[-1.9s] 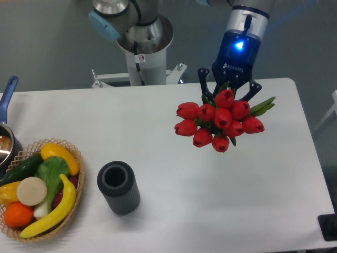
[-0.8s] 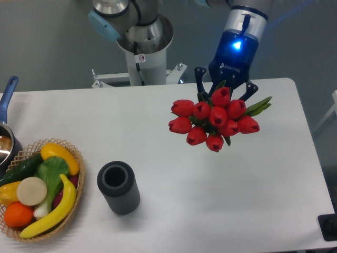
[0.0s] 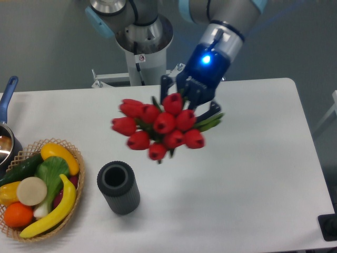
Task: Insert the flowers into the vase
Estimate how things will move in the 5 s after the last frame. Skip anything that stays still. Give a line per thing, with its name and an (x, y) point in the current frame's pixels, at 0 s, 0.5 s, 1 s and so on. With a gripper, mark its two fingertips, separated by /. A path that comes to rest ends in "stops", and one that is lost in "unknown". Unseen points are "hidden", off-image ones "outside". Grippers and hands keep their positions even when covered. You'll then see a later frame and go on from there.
red tulip bouquet: (162, 126) (113, 128) (103, 113) (92, 123) (92, 131) (96, 140) (96, 146) (95, 151) (96, 155) (99, 161) (102, 163)
gripper: (174, 139)/(161, 131) (130, 147)/(118, 137) (112, 139)/(103, 126) (103, 152)/(95, 140) (98, 158)/(91, 145) (101, 166)/(94, 152) (101, 170)/(94, 157) (100, 173)/(94, 160) (100, 172)/(94, 160) (103, 178)/(97, 166) (105, 180)/(98, 168)

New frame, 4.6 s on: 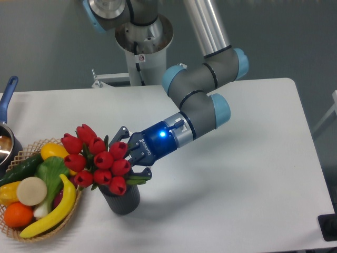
red tulip bouquet: (100, 162) (103, 164) (107, 166) (109, 167) (111, 170) (114, 168) (116, 163) (113, 156) (103, 153) (101, 154) (100, 153)
gripper: (103, 178)/(97, 167) (106, 180)/(100, 168) (111, 180)/(105, 169) (111, 180)/(105, 169) (115, 182)/(108, 171) (116, 181)/(109, 170) (122, 180)/(110, 161) (126, 178)/(107, 149) (138, 164)/(117, 139) (159, 155)/(136, 134) (211, 121)/(183, 110)

